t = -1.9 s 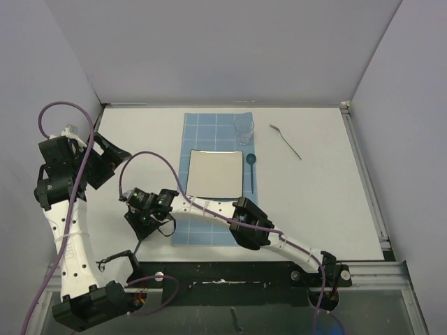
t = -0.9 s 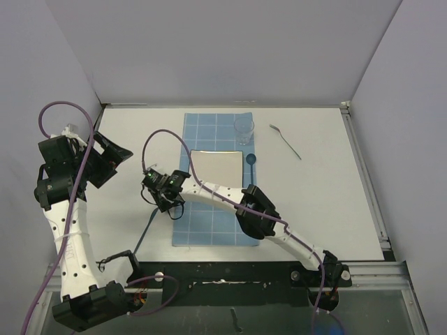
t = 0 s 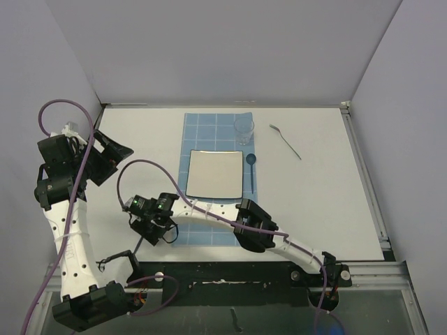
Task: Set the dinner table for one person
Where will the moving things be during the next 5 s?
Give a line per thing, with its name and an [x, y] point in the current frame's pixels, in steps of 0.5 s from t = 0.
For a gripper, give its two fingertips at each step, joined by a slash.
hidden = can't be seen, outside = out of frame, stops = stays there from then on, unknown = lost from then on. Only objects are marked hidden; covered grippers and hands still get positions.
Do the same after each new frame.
robot's left gripper: [117, 167]/[131, 150] [122, 160]/[135, 144] [104, 174]/[119, 158] [117, 212]/[118, 211] [123, 203]/[124, 203] [142, 226]/[143, 225] [146, 238]/[147, 237] [152, 243]/[153, 241] [149, 224]/[149, 223] [148, 187]/[149, 186] [129, 193]/[138, 181]
robot's right gripper: [153, 244]/[161, 234] [154, 264]/[155, 251] [174, 207]/[176, 203] [202, 156]/[204, 154] [220, 139]/[222, 137] [245, 129]/[247, 127] [237, 131]/[239, 129] [231, 131]/[233, 130] [230, 130]/[232, 129] [232, 131]/[233, 129] [227, 137]/[229, 135]

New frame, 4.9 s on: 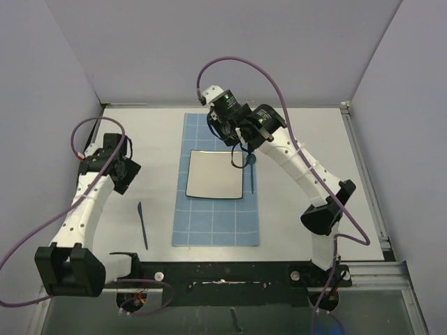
dark blue knife: [142, 225] [142, 225] [142, 225] [138, 221] [150, 174] [201, 154] [244, 159] [249, 171] [247, 174] stops
robot's left gripper: [127, 187]/[135, 175] [135, 241]/[142, 231] [142, 245]/[147, 237] [149, 229]/[150, 228] [155, 186]/[156, 185] [205, 164]/[206, 164] [240, 167]/[241, 166] [250, 189]/[251, 189] [245, 186]/[246, 186] stops
robot's right gripper: [227, 136]/[230, 134] [230, 140]/[233, 137] [229, 138]/[232, 136] [229, 137]/[232, 134] [229, 142]/[232, 140] [242, 140]/[245, 138] [279, 129]/[282, 128] [279, 135]/[282, 134] stops

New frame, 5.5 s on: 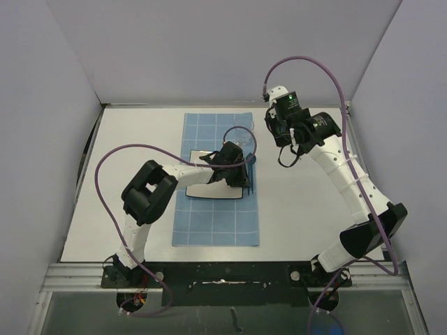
iridescent metal fork: [285, 141] [285, 141] [285, 141] [285, 141] [285, 141] [285, 141] [285, 141] [282, 132] [278, 120] [272, 103] [231, 117]
robot's left gripper: [247, 185]/[250, 184] [246, 183]/[252, 182] [214, 142]/[236, 144] [146, 164]/[162, 158] [157, 154]/[172, 149] [157, 155]/[172, 149] [157, 156]/[172, 151] [159, 157]/[173, 151] [157, 159]/[172, 154] [154, 159]/[168, 153] [151, 166]/[165, 160]
robot's right gripper: [279, 138]/[282, 137] [279, 138]/[283, 137] [278, 140]/[303, 134] [268, 133]/[284, 129] [281, 136]/[293, 135] [281, 143]/[292, 142] [284, 145]/[293, 145] [286, 145]/[288, 145] [278, 146]/[280, 146] [270, 110]/[272, 110] [229, 123]/[230, 124]

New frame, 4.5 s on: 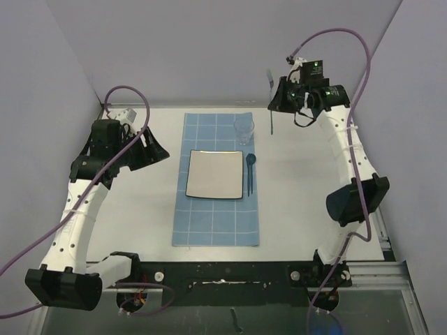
iridescent metal fork: [271, 101] [230, 118] [176, 159] [164, 160] [175, 172] [185, 178] [185, 176] [184, 174] [185, 173] stops
robot's left gripper: [153, 159]/[168, 154] [151, 166]/[165, 160] [150, 168]/[165, 162] [151, 169]/[165, 163] [152, 171]/[166, 164] [152, 173]/[167, 166] stops
robot's right gripper: [268, 109]/[270, 109] [227, 125]/[228, 126] [177, 165]/[177, 165] [164, 169]/[165, 168] [185, 182]/[187, 181] [179, 178]/[181, 178] [164, 157]/[166, 157] [182, 175]/[184, 175] [184, 174]/[186, 174] [178, 165]/[180, 166] [188, 168]/[190, 169]

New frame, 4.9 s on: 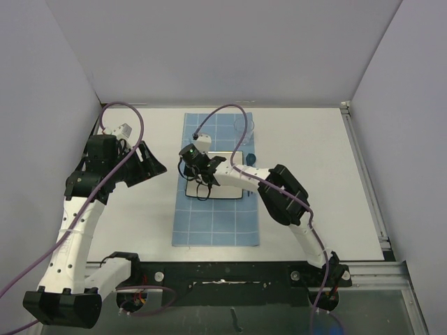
robot's left gripper: [151, 175]/[165, 168] [151, 175]/[165, 168] [150, 175]/[165, 169] [150, 175]/[164, 169] [150, 176]/[164, 169] [142, 141]/[160, 141] [153, 161]/[168, 158] [175, 147]/[176, 146] [193, 146]/[193, 146] [196, 145]/[196, 145] [193, 158]/[194, 157]
robot's right gripper: [187, 168]/[189, 168] [186, 169]/[188, 169] [183, 172]/[185, 172] [179, 173]/[185, 173] [180, 172]/[185, 173] [176, 131]/[184, 127] [245, 153]/[259, 146] [244, 148]/[258, 142] [255, 141]/[268, 137] stops

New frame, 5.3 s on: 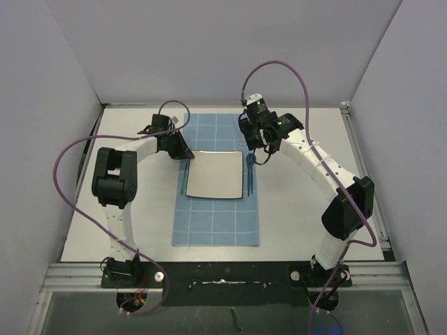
robot's left gripper: [192, 157]/[193, 156] [183, 157]/[183, 157] [183, 157]/[184, 157] [185, 157]/[186, 157] [188, 158]/[189, 157] [188, 158]/[189, 157] [185, 159]/[186, 158] [172, 164]/[176, 162] [167, 176]/[171, 175] [176, 167]/[180, 166] [185, 169]/[189, 169]
robot's right gripper: [253, 143]/[266, 139] [252, 144]/[264, 140] [253, 144]/[265, 140] [255, 145]/[266, 141] [254, 146]/[265, 142] [254, 146]/[266, 142] [254, 147]/[265, 143] [253, 150]/[264, 147] [256, 151]/[267, 147] [256, 151]/[268, 148] [262, 151]/[273, 149]

